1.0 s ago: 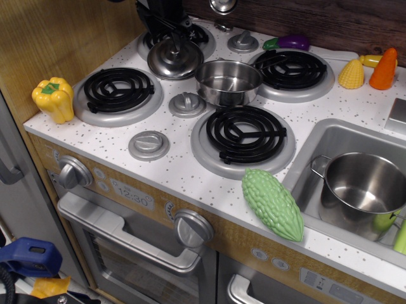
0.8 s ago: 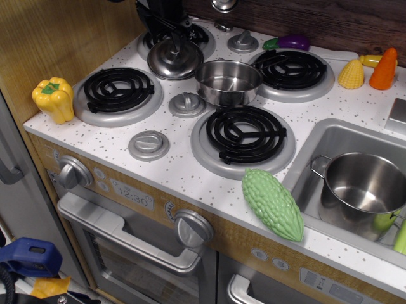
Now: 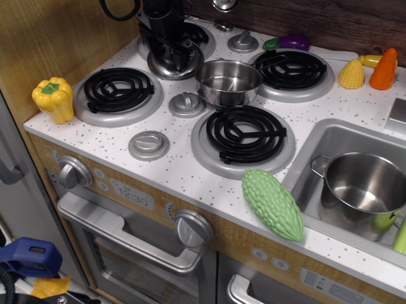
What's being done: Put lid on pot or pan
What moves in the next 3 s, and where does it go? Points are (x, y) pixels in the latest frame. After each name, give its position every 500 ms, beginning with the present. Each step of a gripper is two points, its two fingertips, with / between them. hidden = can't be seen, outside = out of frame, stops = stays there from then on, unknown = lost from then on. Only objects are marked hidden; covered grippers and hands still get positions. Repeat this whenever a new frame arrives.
round silver lid: (175, 59) (176, 58) (176, 55) (170, 53) (182, 27) (209, 36) (237, 46)
black robot gripper: (157, 62)/(179, 70) (164, 57)/(182, 63) (170, 53)/(181, 56) (163, 49)/(174, 52) (178, 22)/(189, 25) (204, 30)/(216, 33) (231, 41)/(244, 45)

